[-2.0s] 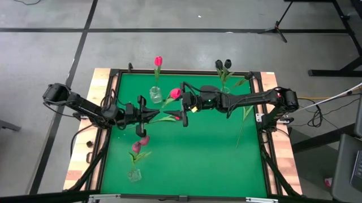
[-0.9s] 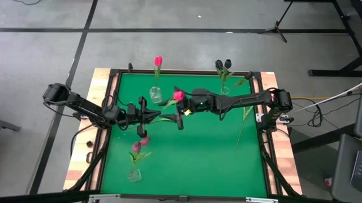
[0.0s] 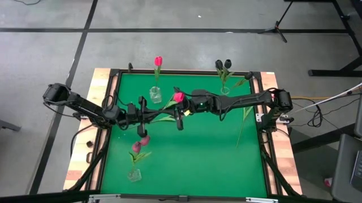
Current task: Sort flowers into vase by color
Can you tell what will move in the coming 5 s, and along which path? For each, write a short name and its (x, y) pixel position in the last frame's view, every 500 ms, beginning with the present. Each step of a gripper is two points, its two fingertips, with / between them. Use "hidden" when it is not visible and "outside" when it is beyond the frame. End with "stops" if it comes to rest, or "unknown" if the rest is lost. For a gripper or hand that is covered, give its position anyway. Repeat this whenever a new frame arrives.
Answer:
pink tulip: (169, 105) (169, 104) (171, 92) (166, 86) (163, 82) (162, 82) (161, 82) (161, 78) (158, 78) stops
robot's left gripper: (161, 113)/(161, 113) (160, 108)/(161, 111) (143, 95)/(145, 99) (143, 95)/(145, 99) (143, 95)/(145, 99) (143, 95)/(145, 99) (143, 96)/(145, 100) (143, 96)/(145, 99) (142, 95)/(145, 99) (144, 99)/(147, 103) (149, 107)/(152, 111)
robot's right gripper: (159, 110)/(159, 109) (160, 107)/(160, 106) (162, 93)/(162, 93) (161, 82)/(161, 82) (160, 82)/(160, 82) (158, 81)/(158, 80) (156, 83)/(158, 80) (156, 80)/(158, 75) (156, 76)/(160, 69) (166, 73)/(170, 65) (180, 77)/(184, 68)

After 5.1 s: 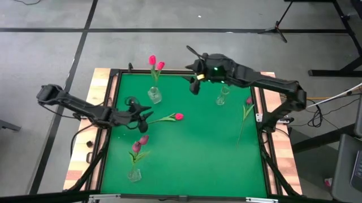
pink tulip: (161, 120) (161, 120) (161, 120) (164, 116) (167, 113) (164, 103) (152, 83) (148, 75) (154, 85) (157, 91) (157, 92)
robot's left gripper: (152, 108)/(154, 112) (155, 119)/(156, 123) (155, 119)/(156, 123) (155, 120)/(155, 122) (159, 120)/(159, 120) (161, 112)/(161, 112) (151, 88)/(151, 88) (149, 82)/(149, 82) (155, 92)/(155, 92) (157, 97)/(157, 97) (157, 97)/(157, 97)
robot's right gripper: (182, 77)/(185, 68) (188, 84)/(192, 74) (188, 87)/(192, 77) (188, 89)/(192, 79) (188, 89)/(192, 79) (194, 98)/(196, 87) (199, 109)/(200, 97) (194, 107)/(195, 95) (170, 97)/(170, 87) (156, 98)/(156, 88) (155, 98)/(155, 90)

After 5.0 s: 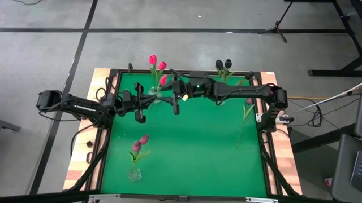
pink tulip: (157, 92) (157, 94) (157, 92) (158, 83) (157, 80) (157, 83) (157, 85) stops
robot's left gripper: (157, 97)/(157, 97) (157, 97)/(157, 97) (155, 92)/(156, 95) (148, 90)/(150, 94) (149, 93)/(151, 97) (149, 94)/(151, 98) (149, 94)/(151, 98) (149, 96)/(151, 100) (150, 99)/(152, 103) (151, 102)/(152, 107) (148, 103)/(149, 107)
robot's right gripper: (155, 98)/(155, 90) (155, 93)/(155, 92) (156, 89)/(156, 89) (156, 78)/(156, 78) (156, 76)/(156, 75) (154, 82)/(156, 77) (158, 84)/(161, 76) (172, 93)/(174, 85) (179, 116)/(180, 107) (189, 120)/(188, 110) (218, 108)/(223, 100)

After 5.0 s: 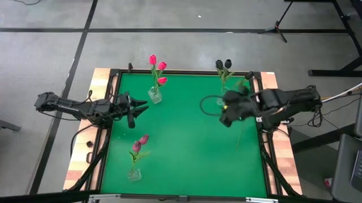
purple tulip: (244, 119) (244, 119) (244, 119) (244, 119) (244, 119) (244, 119) (244, 119) (244, 119) (244, 119) (238, 120) (230, 124)
robot's right gripper: (218, 108)/(223, 100) (235, 114)/(242, 110) (244, 118)/(252, 118) (239, 124)/(246, 124) (239, 120)/(247, 121) (239, 122)/(247, 123) (239, 122)/(247, 123) (240, 122)/(248, 123) (238, 126)/(245, 127) (238, 128)/(239, 128) (229, 133)/(229, 133)

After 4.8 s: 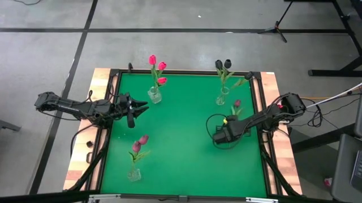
purple tulip: (235, 121) (219, 128) (205, 131) (204, 133) (203, 133) (200, 133) (189, 125) (173, 120) (154, 120) (148, 114) (145, 106)
robot's left gripper: (148, 103)/(149, 107) (148, 105)/(149, 109) (148, 106)/(149, 109) (148, 107)/(149, 110) (148, 107)/(149, 110) (148, 108)/(149, 111) (148, 108)/(149, 111) (149, 109)/(149, 112) (149, 109)/(149, 112) (147, 112)/(145, 116) (144, 109)/(142, 114)
robot's right gripper: (232, 131)/(232, 131) (218, 139)/(218, 139) (208, 139)/(209, 139) (203, 135)/(210, 132) (202, 136)/(207, 133) (203, 134)/(203, 134) (192, 131)/(192, 131) (173, 119)/(173, 119) (159, 121)/(159, 121) (149, 117)/(149, 116) (145, 110)/(145, 110)

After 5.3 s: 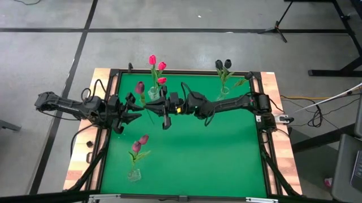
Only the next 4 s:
purple tulip: (144, 101) (144, 103) (143, 105) (142, 105) (142, 103) (132, 103) (121, 103) (109, 108) (114, 119)
robot's left gripper: (143, 110)/(141, 115) (148, 108)/(146, 114) (151, 109)/(149, 115) (152, 110)/(150, 115) (149, 111)/(149, 111) (146, 106)/(146, 106) (133, 110)/(133, 110) (118, 119)/(118, 119) (115, 133)/(115, 133)
robot's right gripper: (144, 106)/(144, 105) (144, 105)/(144, 105) (143, 107)/(143, 107) (143, 108)/(143, 108) (142, 108)/(142, 107) (142, 110)/(143, 105) (155, 124)/(150, 113) (172, 133)/(166, 122) (172, 137)/(167, 126)

